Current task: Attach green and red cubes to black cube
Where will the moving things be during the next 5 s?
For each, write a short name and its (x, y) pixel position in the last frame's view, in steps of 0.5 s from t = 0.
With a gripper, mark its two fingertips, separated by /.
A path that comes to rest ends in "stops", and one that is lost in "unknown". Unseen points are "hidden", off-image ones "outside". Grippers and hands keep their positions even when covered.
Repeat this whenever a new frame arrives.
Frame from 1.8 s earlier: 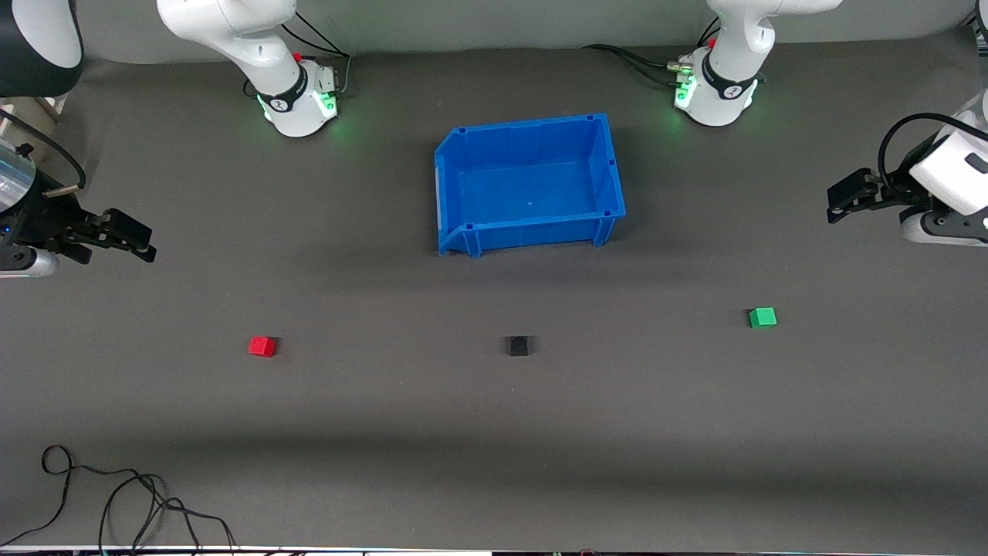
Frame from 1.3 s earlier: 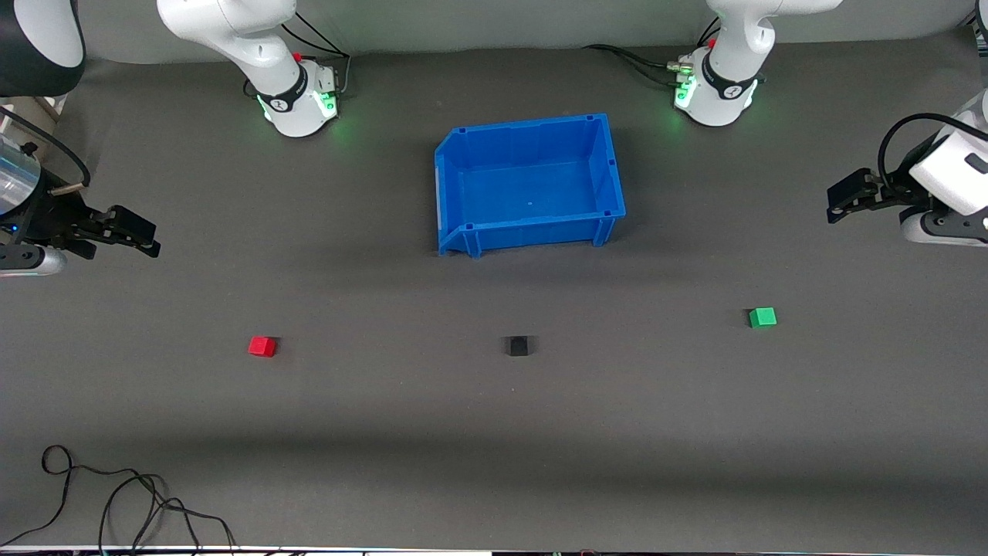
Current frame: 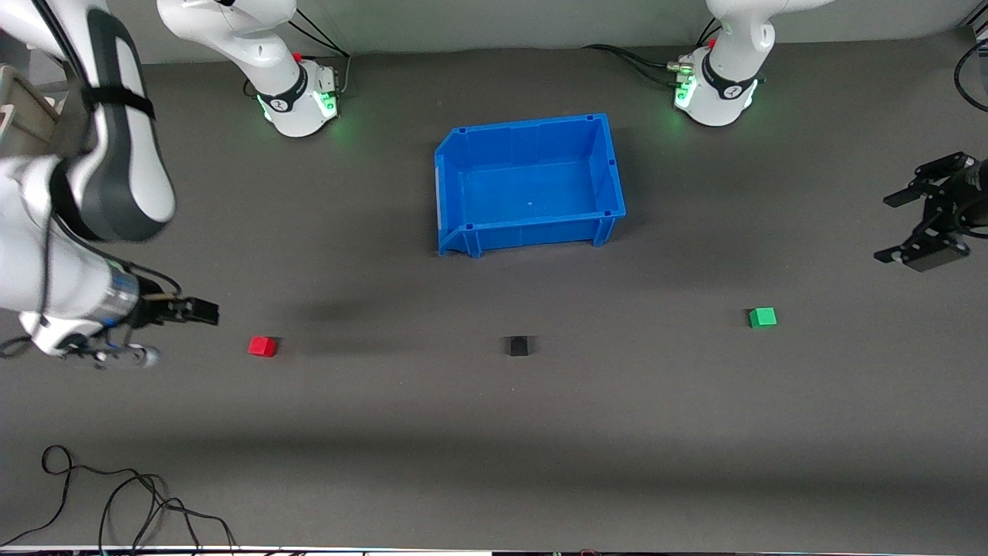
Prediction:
red cube: (262, 346) (262, 346) (262, 346) (262, 346) (262, 346) (262, 346) (262, 346) (262, 346) (264, 345) (259, 339) (284, 339)
green cube: (763, 317) (763, 317) (763, 317) (763, 317) (763, 317) (763, 317) (760, 314) (764, 319) (735, 330) (642, 351) (591, 350)
robot's left gripper: (879, 256)/(887, 205) (877, 279)/(862, 227) (833, 308)/(818, 261) (803, 325)/(793, 283) (786, 333)/(775, 293) (777, 334)/(766, 295) (768, 325)/(763, 306) (769, 327)/(765, 311) (755, 342)/(752, 324) (645, 363)/(646, 345) (583, 361)/(584, 343)
robot's right gripper: (165, 320)/(215, 320) (197, 348)/(241, 347) (209, 358)/(251, 355) (226, 358)/(265, 357) (235, 356)/(272, 356) (244, 356)/(273, 356) (248, 356)/(270, 357) (250, 357)/(268, 357) (252, 357)/(268, 357) (252, 349)/(267, 350) (254, 347)/(267, 352)

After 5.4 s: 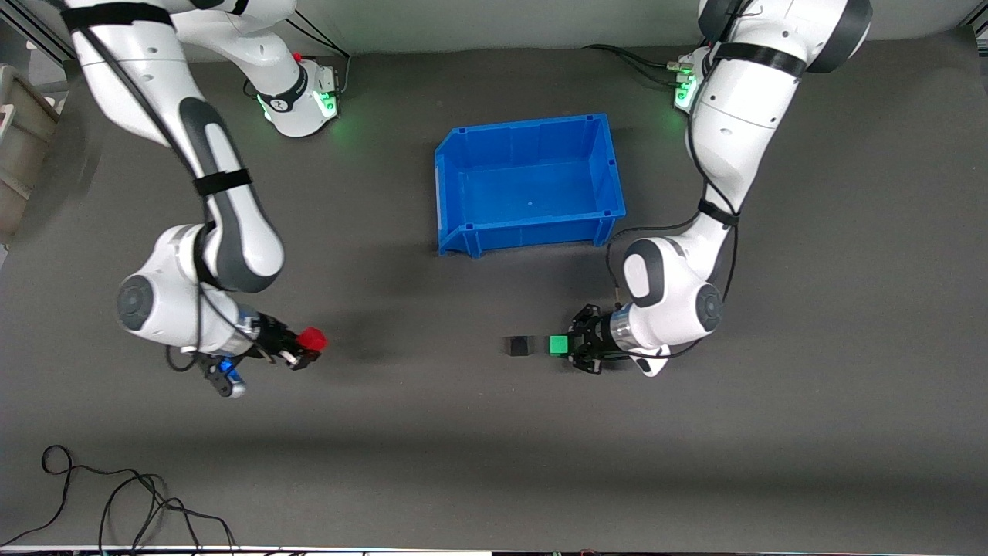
red cube: (312, 340) (375, 344) (428, 352) (457, 353) (471, 345) (485, 336) stops
green cube: (559, 344) (538, 345) (527, 343) stops
robot's left gripper: (562, 355)/(562, 338) (541, 358)/(540, 340) (528, 351)/(528, 334) (539, 372)/(539, 331) (654, 395)/(658, 350) (768, 356)/(787, 314) (805, 304)/(842, 274) (834, 261)/(894, 257) (833, 247)/(898, 248) (833, 236)/(899, 238) (840, 224)/(907, 228)
robot's right gripper: (306, 344)/(316, 356) (375, 341)/(380, 358) (424, 346)/(425, 365) (451, 347)/(450, 365) (464, 338)/(463, 356) (480, 327)/(480, 344) (481, 328)/(481, 345) (476, 333)/(475, 367) (408, 325)/(415, 363) (285, 265)/(308, 300) (134, 216)/(173, 236)

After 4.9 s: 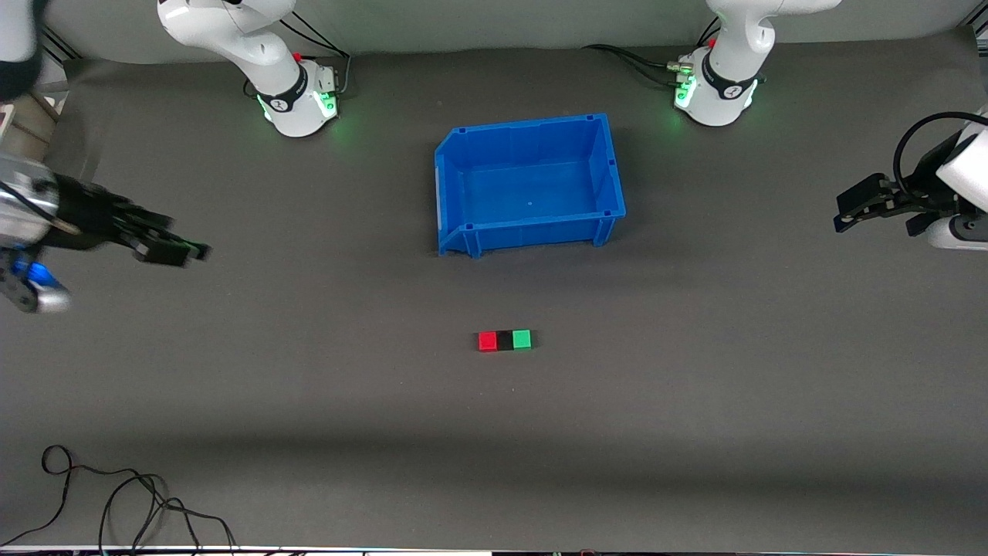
robot's right gripper: (170, 225)/(204, 251) (105, 227)/(150, 236) (95, 250)/(142, 251) (104, 251)/(152, 251) (95, 253)/(143, 252) (97, 248)/(146, 246) stops

